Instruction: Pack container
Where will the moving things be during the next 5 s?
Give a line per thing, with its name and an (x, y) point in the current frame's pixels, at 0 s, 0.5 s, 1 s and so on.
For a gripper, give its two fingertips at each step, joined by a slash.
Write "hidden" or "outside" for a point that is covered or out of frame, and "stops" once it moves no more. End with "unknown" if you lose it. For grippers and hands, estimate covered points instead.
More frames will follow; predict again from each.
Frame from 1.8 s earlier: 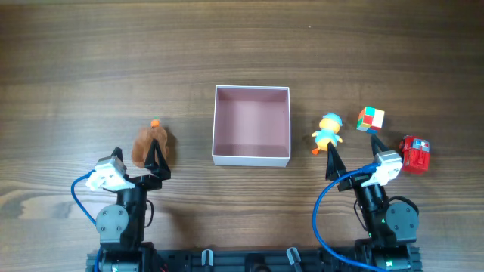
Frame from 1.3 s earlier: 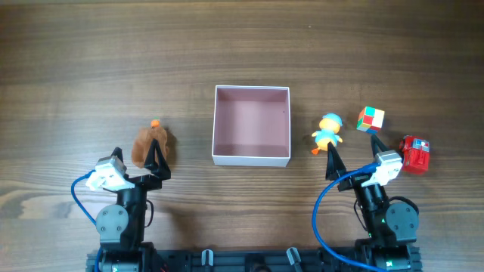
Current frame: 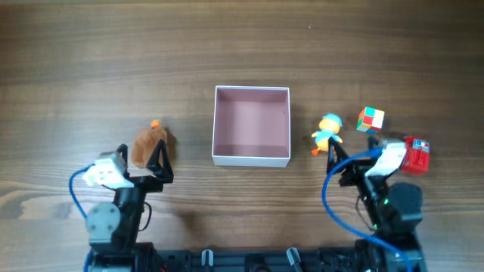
red toy truck: (414, 154) hidden (414, 154) (414, 155) (414, 156) (382, 122) (350, 88) (316, 88) (281, 110) (267, 118) hidden
robot's left gripper: (125, 144)/(161, 140) (122, 124)/(159, 110) (120, 135)/(158, 121) stops
robot's right gripper: (333, 137)/(368, 137) (373, 113)/(416, 129) (422, 127)/(460, 152) (403, 139)/(436, 161) (399, 144)/(426, 162) (405, 148)/(418, 158) (384, 87)/(401, 94) (265, 104)/(281, 105) (268, 111)/(284, 113) (267, 110)/(285, 112) (244, 124)/(244, 124)

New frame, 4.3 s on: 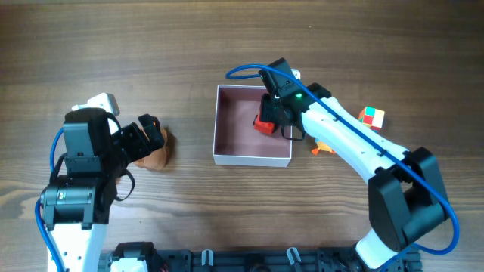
multicolored puzzle cube: (371, 120) (371, 120) (371, 120) (371, 120) hidden (371, 120) (371, 118) (371, 116) (320, 103) hidden hidden
robot's right gripper: (266, 110)/(285, 113) (256, 111)/(256, 111) (250, 128)/(251, 127) (261, 122)/(262, 122) (315, 78)/(357, 87) (364, 106)/(397, 125) (351, 116)/(382, 128) (359, 120)/(374, 126) (330, 75)/(349, 77) (238, 109)/(254, 106) (240, 109)/(266, 105)

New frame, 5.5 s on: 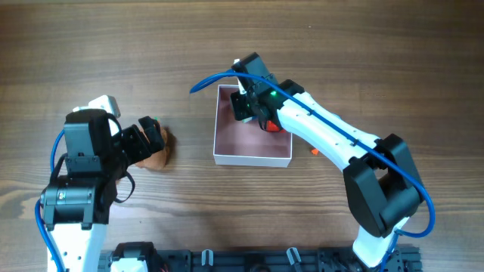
red toy truck: (274, 115) (274, 115) (274, 115) (279, 116) (285, 118) (286, 119) (283, 117) (274, 112) stops
multicolored puzzle cube: (249, 111) (247, 111) (247, 111) hidden hidden hidden (264, 105) (252, 103) stops
robot's right gripper: (241, 102)/(241, 102) (235, 104)/(235, 104) (235, 104)/(235, 104) (238, 106)/(242, 105) (248, 98)/(251, 98) (262, 80)/(271, 79) (312, 104)/(320, 106) (291, 94)/(302, 95) (335, 95)/(371, 112) (315, 130)/(341, 140) (324, 136)/(325, 136)

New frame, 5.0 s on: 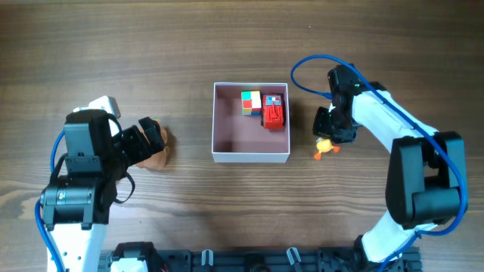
yellow and blue toy duck: (327, 136) (297, 102) (256, 105) (228, 109) (227, 116) stops
brown plush animal: (150, 146) (150, 146) (150, 146) (150, 146) (150, 146) (150, 146) (150, 146) (152, 147) (172, 146) (207, 144) (242, 141)
robot's left gripper: (120, 139)/(158, 125) (120, 139)/(158, 125) (120, 139)/(158, 125) (120, 139)/(158, 125) (120, 139)/(158, 125) (117, 150)/(155, 135) (121, 136)/(160, 129) (139, 156)/(170, 155) (153, 148)/(157, 148) (245, 116)/(248, 121) (235, 124)/(251, 153)
robot's right gripper: (324, 137)/(325, 137) (245, 83)/(245, 83) (226, 101)/(227, 101) (217, 108)/(235, 108) (218, 111)/(234, 111) (338, 74)/(380, 88) (368, 116)/(405, 136) stops

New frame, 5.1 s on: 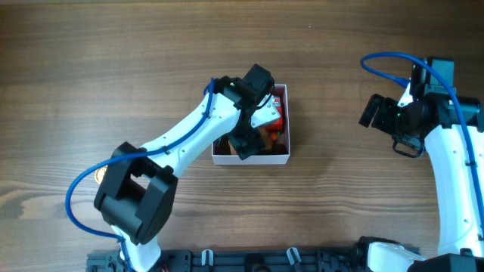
small yellow striped toy: (104, 175) (105, 175) (106, 175) (107, 176) (108, 175) hidden hidden hidden (275, 147) stops
robot's left gripper: (234, 123)/(250, 153) (99, 118)/(145, 108) (83, 186)/(107, 155) (96, 190)/(119, 162) (99, 186)/(118, 161) (106, 179)/(114, 168) (161, 98)/(177, 94) (264, 123)/(275, 134) (257, 123)/(277, 145) (154, 83)/(197, 87) (115, 96)/(159, 88)
robot's right gripper: (365, 117)/(402, 136) (365, 117)/(402, 135) (364, 118)/(402, 135) (364, 118)/(402, 135) (364, 118)/(402, 135) (364, 118)/(402, 135) (364, 117)/(402, 135) (365, 117)/(402, 135) (365, 117)/(402, 135) (353, 112)/(392, 125) (333, 84)/(374, 90)

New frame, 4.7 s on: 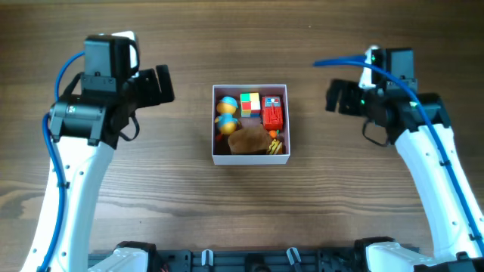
robot's left gripper: (123, 83)/(167, 78) (103, 126)/(149, 116) (119, 159)/(158, 151) (124, 173)/(162, 164) (124, 174)/(162, 166) (124, 174)/(162, 166) (124, 174)/(163, 166) (123, 176)/(161, 168) (135, 144)/(175, 148) stops
robot's right gripper: (329, 90)/(368, 96) (353, 105)/(397, 112) (355, 144)/(395, 155) (355, 145)/(394, 156) (357, 151)/(395, 160) (336, 141)/(376, 137) stops

